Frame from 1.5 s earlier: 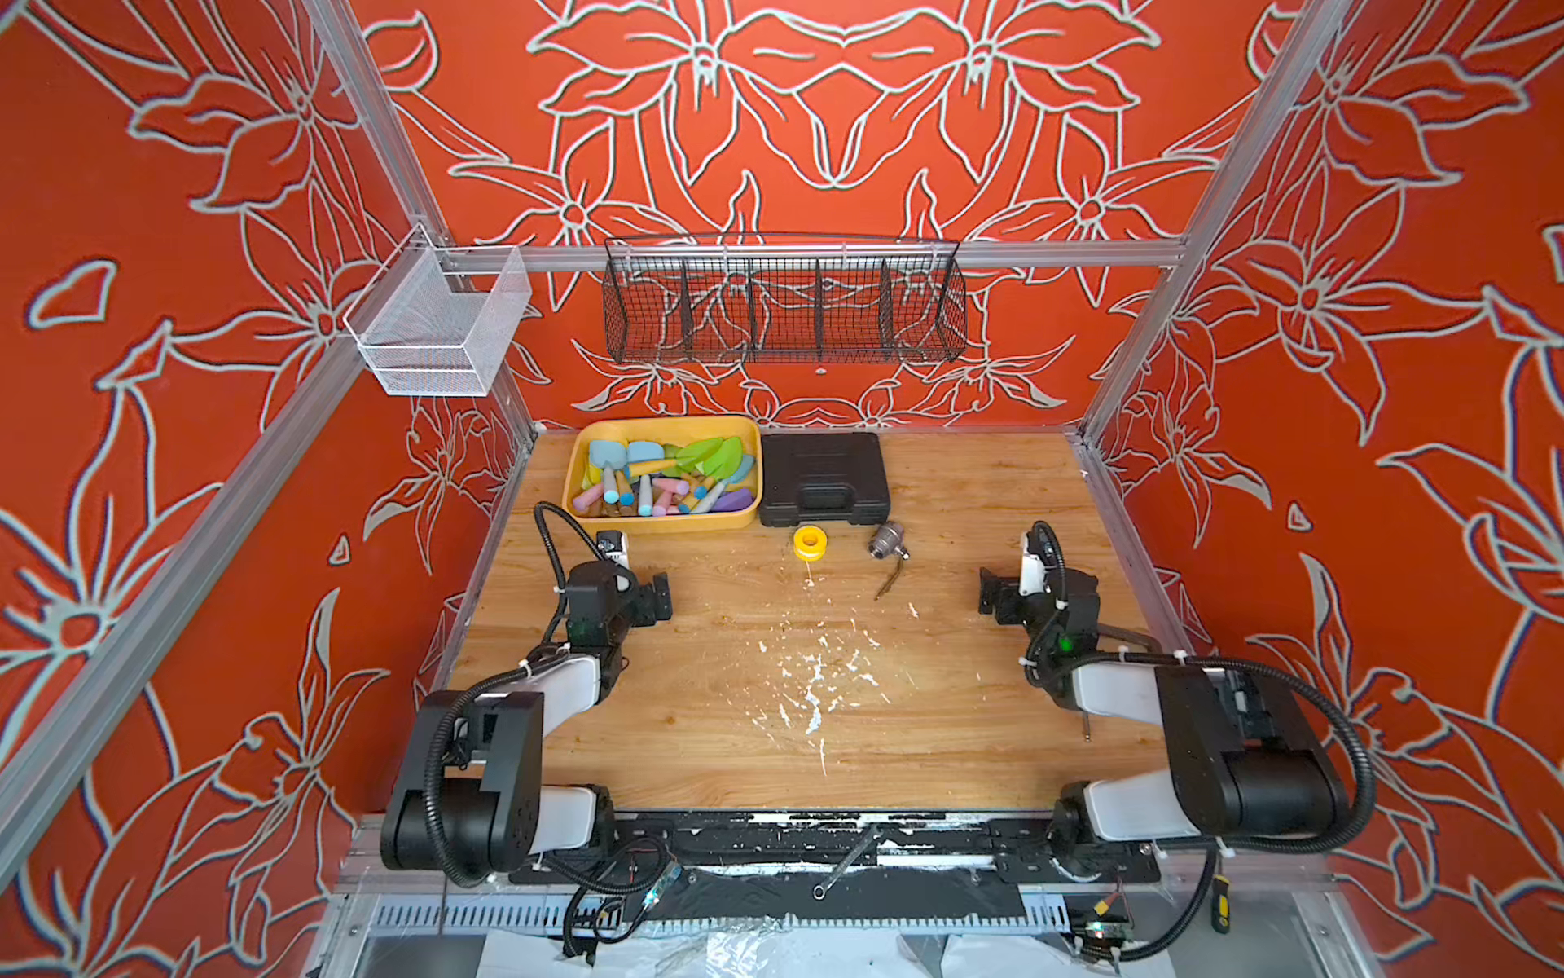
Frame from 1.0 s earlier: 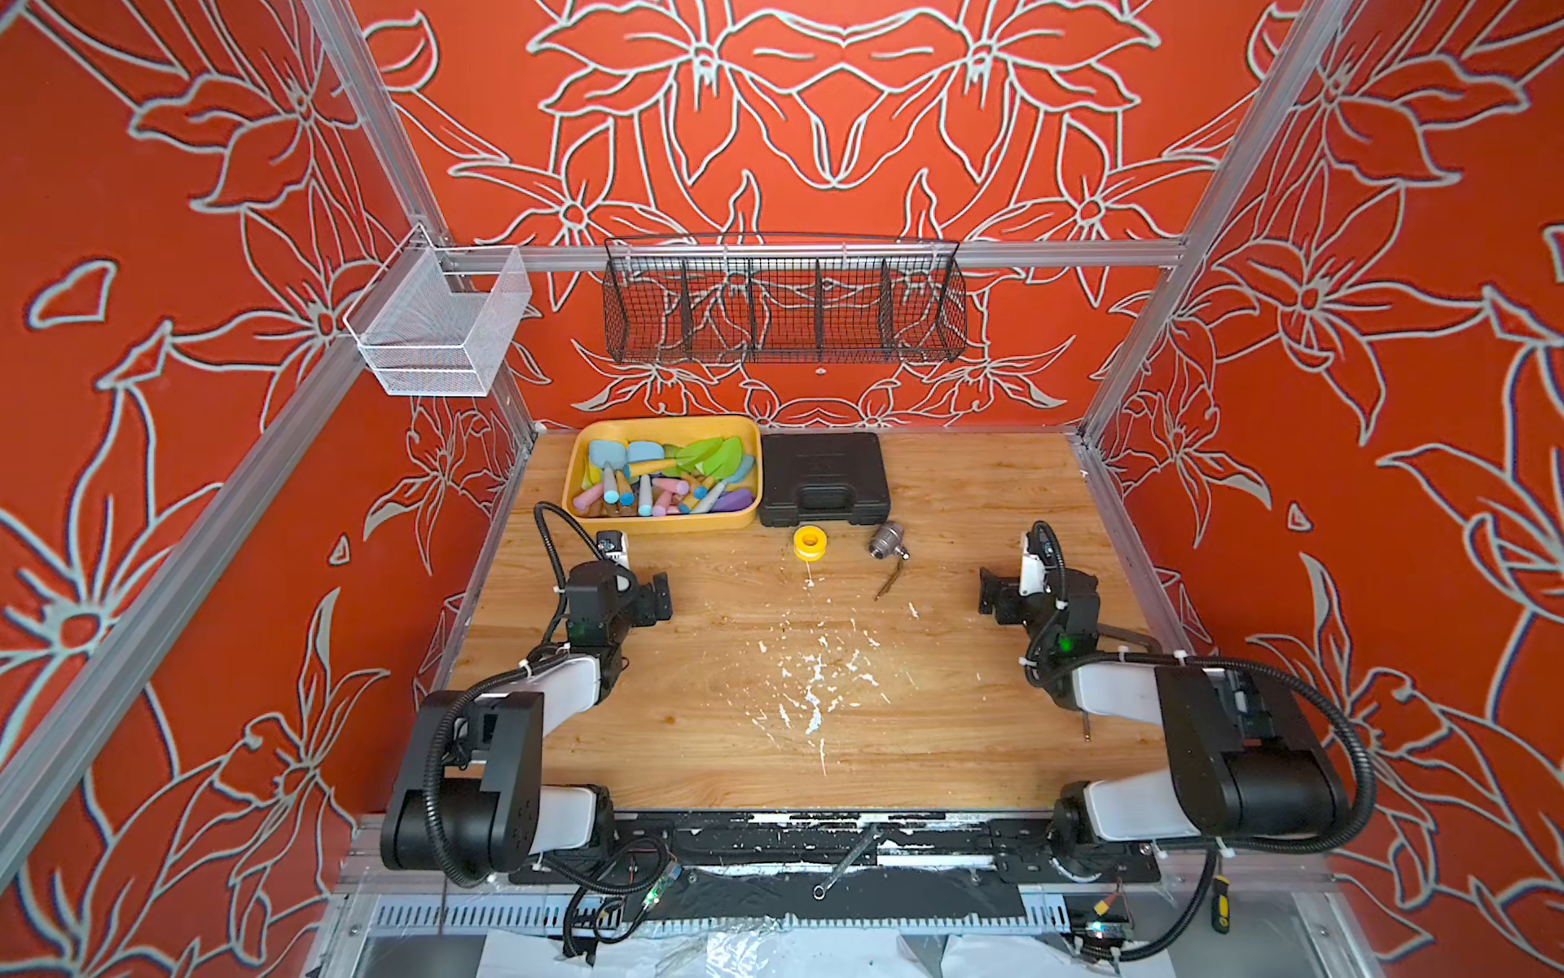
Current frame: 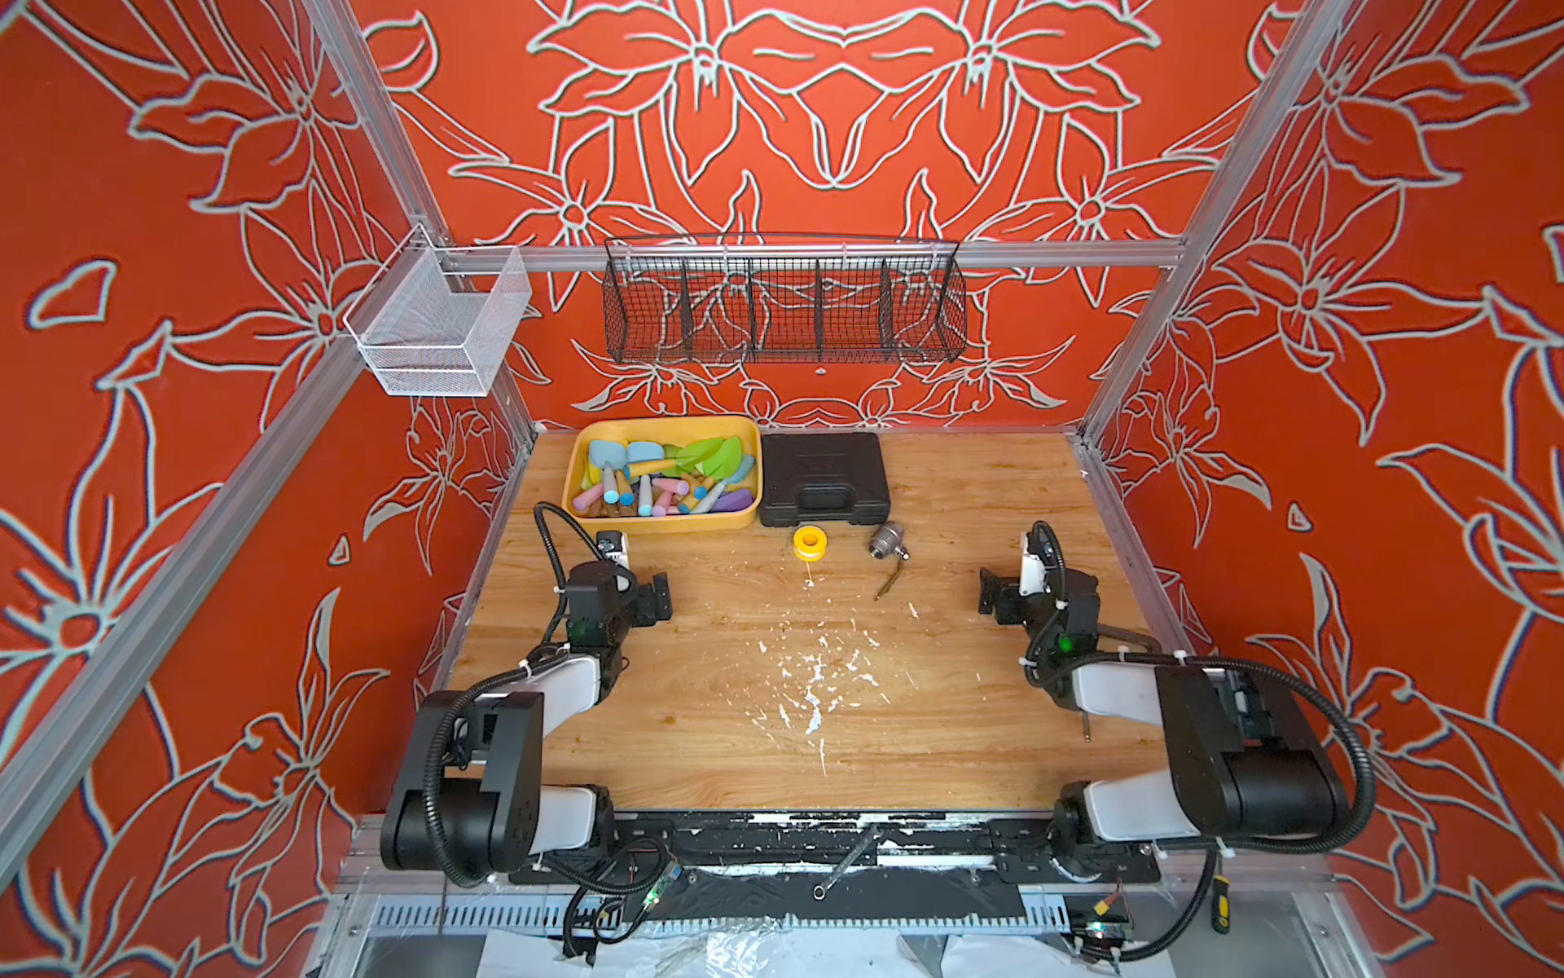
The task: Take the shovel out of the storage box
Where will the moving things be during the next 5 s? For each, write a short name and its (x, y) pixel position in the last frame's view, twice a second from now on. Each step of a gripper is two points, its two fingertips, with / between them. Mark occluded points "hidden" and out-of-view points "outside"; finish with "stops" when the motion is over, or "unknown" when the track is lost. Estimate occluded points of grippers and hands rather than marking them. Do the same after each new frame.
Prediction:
left gripper: (670, 614)/(665, 577) (673, 560)/(665, 518) (677, 506)/(665, 460) (687, 484)/(706, 455) (683, 486)/(708, 458) (679, 488)/(705, 461) (674, 490)/(700, 464) (669, 493)/(694, 466) (667, 503)/(692, 482) (663, 502)/(684, 487) (655, 494)/(672, 482)
right gripper: (980, 609)/(982, 572) (1003, 583)/(1001, 542) (1026, 557)/(1019, 511) (982, 533)/(965, 501) (963, 549)/(951, 524) (953, 556)/(943, 535) (949, 558)/(938, 538) (945, 559)/(933, 541) stops

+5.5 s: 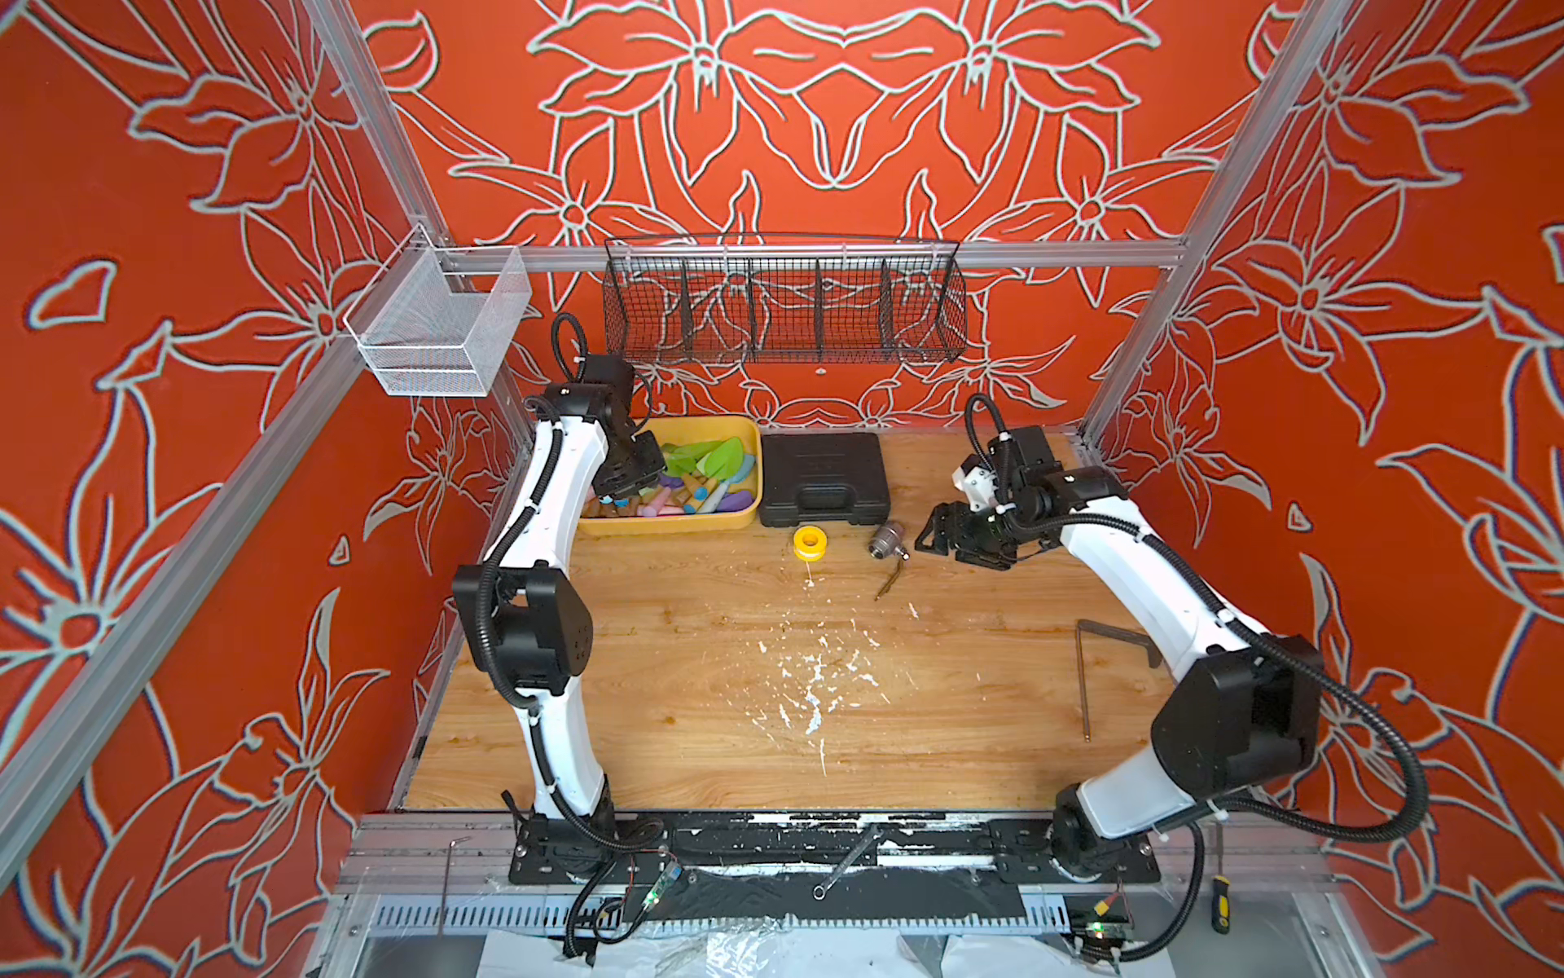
purple shovel with pink handle: hidden (743, 484) (806, 474) (816, 469) (819, 465) (896, 470) (921, 474) stops
left gripper: (650, 482)/(662, 469) (738, 516)/(743, 501) (799, 523)/(804, 509) (816, 518)/(819, 504) (824, 535)/(826, 499) (792, 532)/(786, 490) (769, 531)/(759, 487) (766, 533)/(757, 489) (762, 535)/(752, 491) (753, 522)/(743, 478) (732, 496)/(735, 459)
right gripper: (929, 555)/(914, 540) (904, 523)/(892, 494) (833, 513)/(821, 487) (828, 513)/(819, 491) (828, 504)/(821, 494) (898, 502)/(891, 492) (926, 500)/(918, 490) (913, 497)/(906, 487) (910, 500)/(903, 490) (925, 499)/(911, 482) (930, 504)/(908, 481)

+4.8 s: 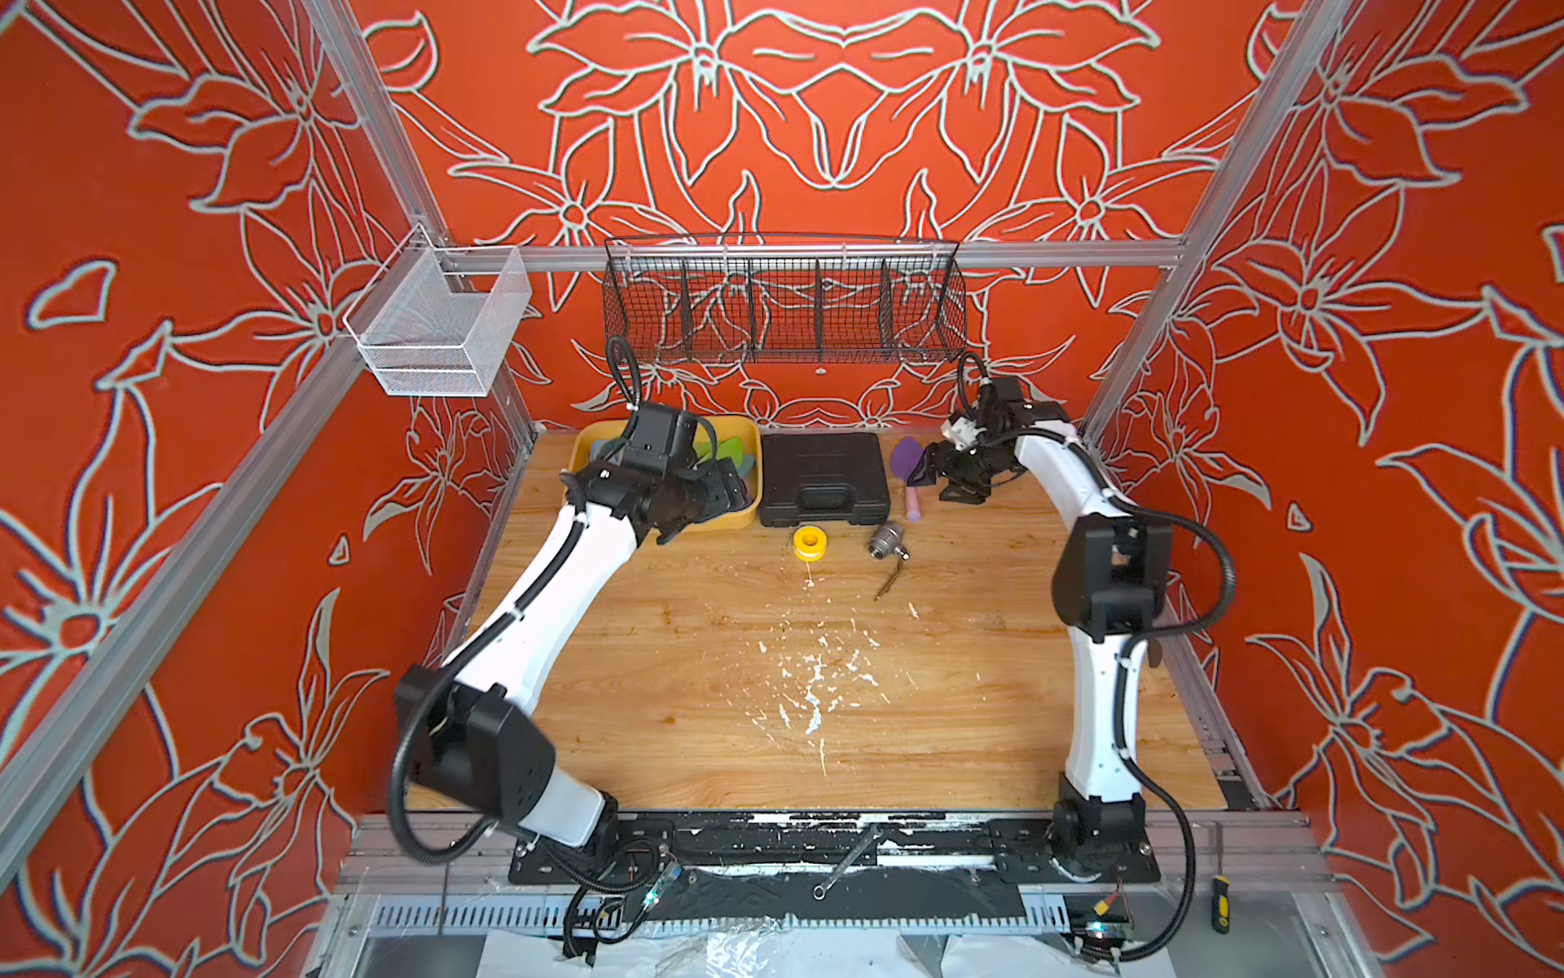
green shovel with yellow handle: (713, 472) (713, 472) (713, 472) (713, 472) (711, 474) (699, 484) (786, 477) (858, 472) (864, 473) (869, 476) (912, 477)
left gripper: (745, 506)/(736, 462) (711, 482)/(733, 455) (692, 489)/(713, 465) (692, 496)/(709, 479) (687, 496)/(699, 484) (684, 516)/(696, 504) (778, 516)/(789, 504) (856, 516)/(865, 504) (864, 517)/(871, 504) (869, 533)/(880, 505) (827, 527)/(830, 484)
right gripper: (938, 496)/(919, 472) (916, 516)/(892, 494) (909, 528)/(887, 506) (909, 528)/(887, 506) (911, 535)/(889, 513) (909, 540)/(887, 518) (897, 532)/(878, 507) (886, 525)/(869, 499) (881, 519)/(869, 500) (883, 513)/(874, 501) (920, 508)/(912, 498)

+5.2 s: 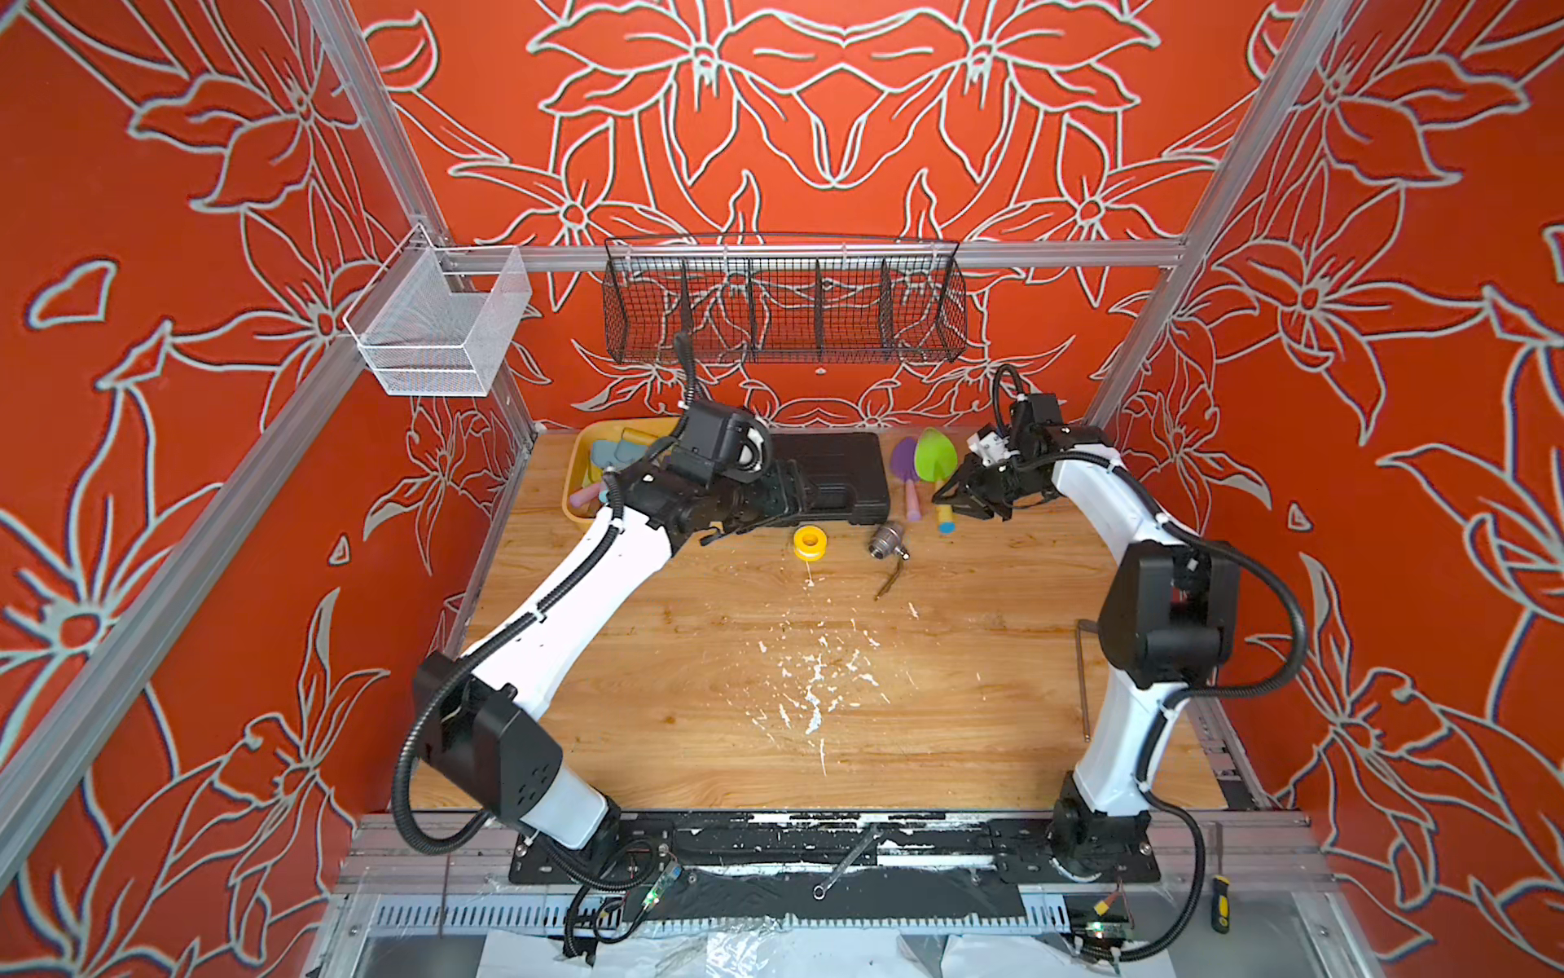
left gripper: (797, 516)/(794, 469) (755, 513)/(745, 469) (736, 528)/(726, 479) (744, 524)/(736, 479) (732, 506)/(742, 471) (707, 484)/(727, 456) (695, 485)/(717, 460) (692, 496)/(716, 478) (692, 503)/(712, 489) (693, 504)/(709, 493) (684, 504)/(699, 494)
right gripper: (943, 506)/(936, 496) (943, 504)/(936, 494) (953, 501)/(946, 491) (953, 501)/(944, 489) (963, 503)/(941, 481) (969, 490)/(939, 466) (943, 512)/(911, 488) (928, 522)/(896, 498) stops

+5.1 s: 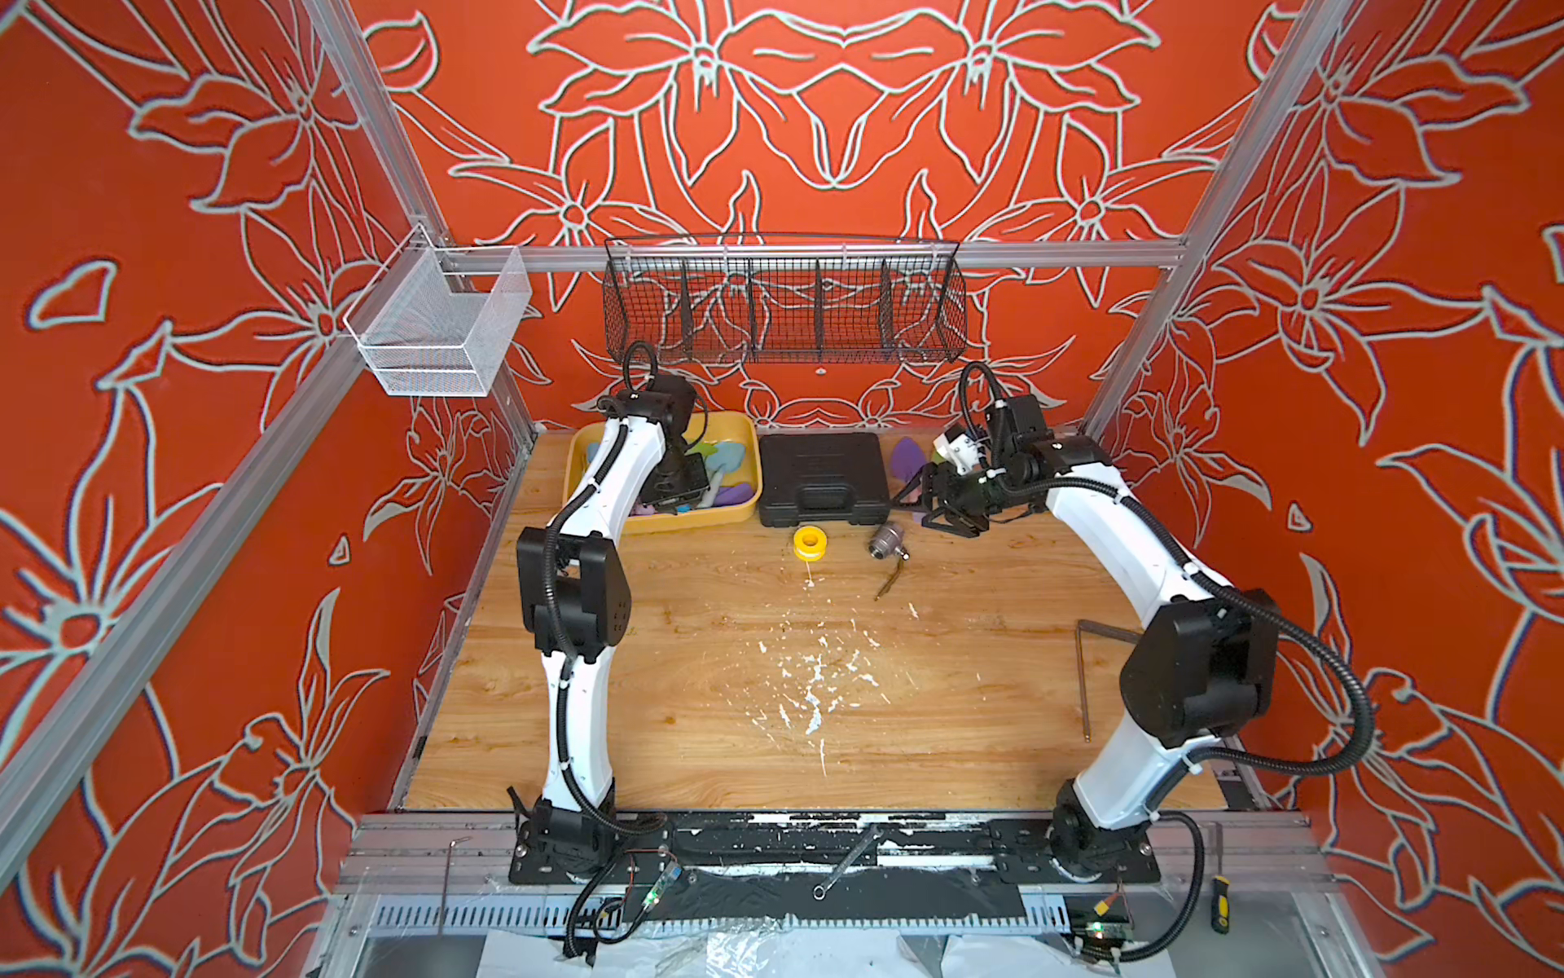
green shovel with yellow handle: (687, 465) (687, 469) hidden hidden hidden hidden (892, 478) (982, 482) (990, 475) stops
left gripper: (682, 504)/(696, 494) (686, 520)/(700, 510) (722, 529)/(734, 517) (764, 534)/(774, 521) (784, 538)/(794, 518) (798, 541)/(804, 512) (797, 542)/(789, 494) (779, 529)/(770, 485) stops
right gripper: (924, 526)/(892, 501) (919, 534)/(890, 510) (894, 533)/(870, 506) (822, 542)/(801, 517) (809, 538)/(794, 517) (825, 527)/(815, 513) (901, 512)/(891, 502) (989, 513)/(979, 504) (995, 504)/(985, 497) stops

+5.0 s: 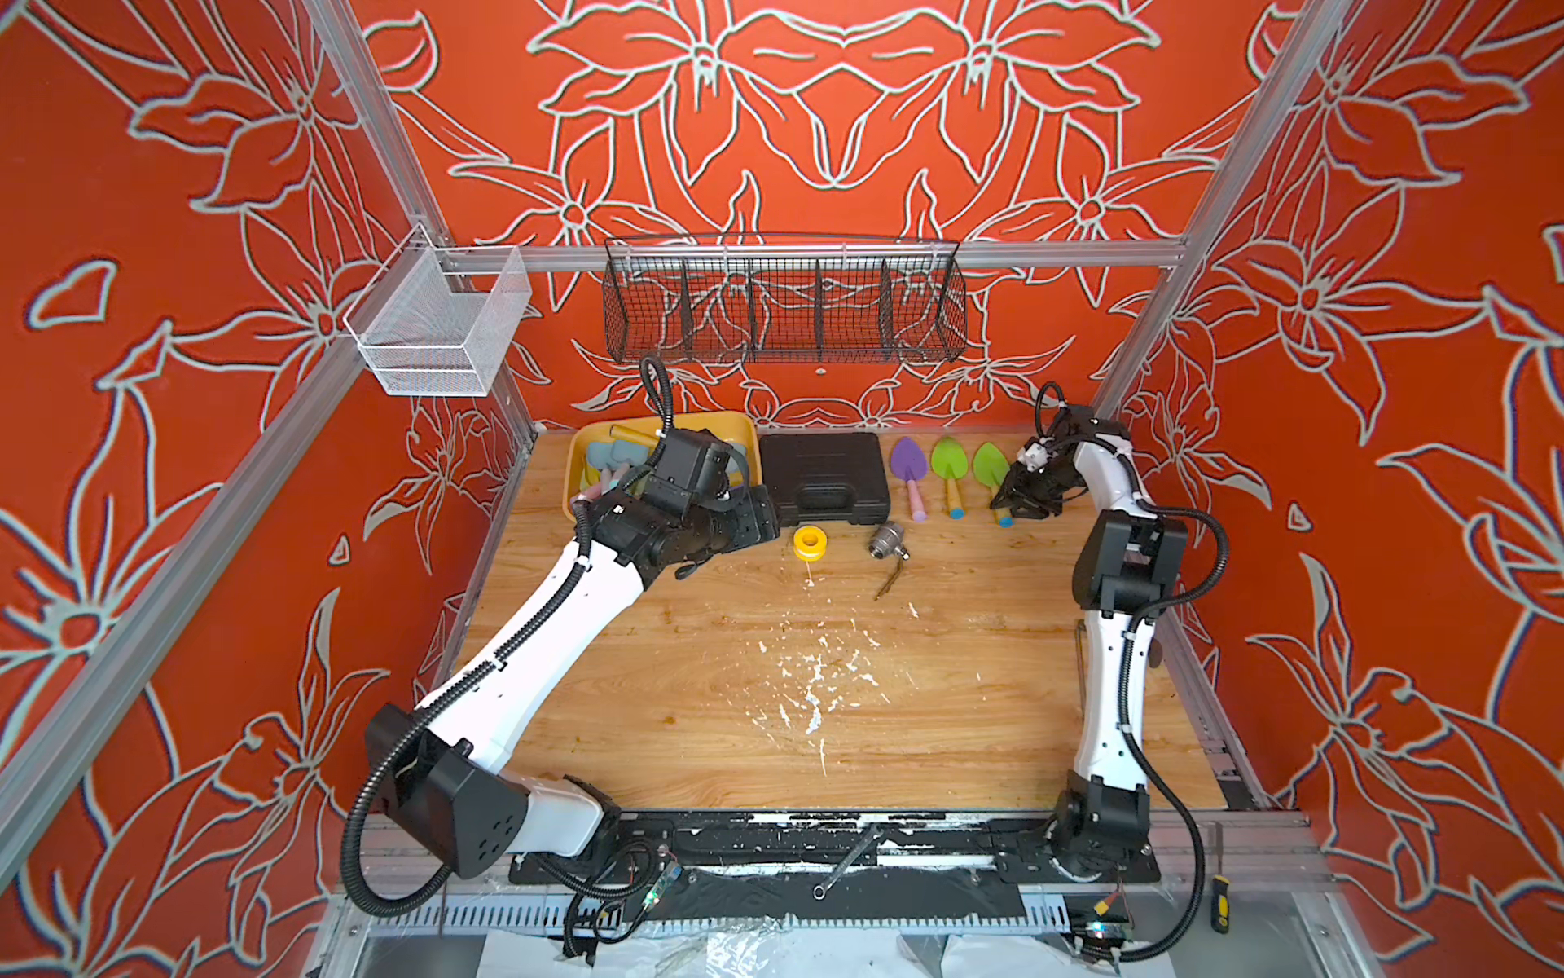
light green shovel with pale handle: hidden hidden hidden (689, 469) (689, 469) (689, 469) (689, 469) hidden hidden (703, 469) (724, 467)
left gripper: (777, 531)/(767, 489) (777, 531)/(767, 489) (781, 531)/(771, 489) (750, 491)/(744, 448) (719, 475)/(733, 444) (703, 484)/(727, 463) (693, 492)/(717, 475) (695, 501)/(716, 489) (694, 498)/(710, 488) (698, 496)/(712, 483) (719, 500)/(732, 486)
right gripper: (1002, 509)/(992, 501) (1002, 511)/(990, 501) (1005, 508)/(986, 494) (1013, 483)/(992, 464) (989, 492)/(966, 468) (963, 520)/(937, 496) (953, 532)/(927, 511) (948, 533)/(924, 513) (947, 534)/(923, 515) (940, 533)/(915, 514) (924, 527)/(898, 503)

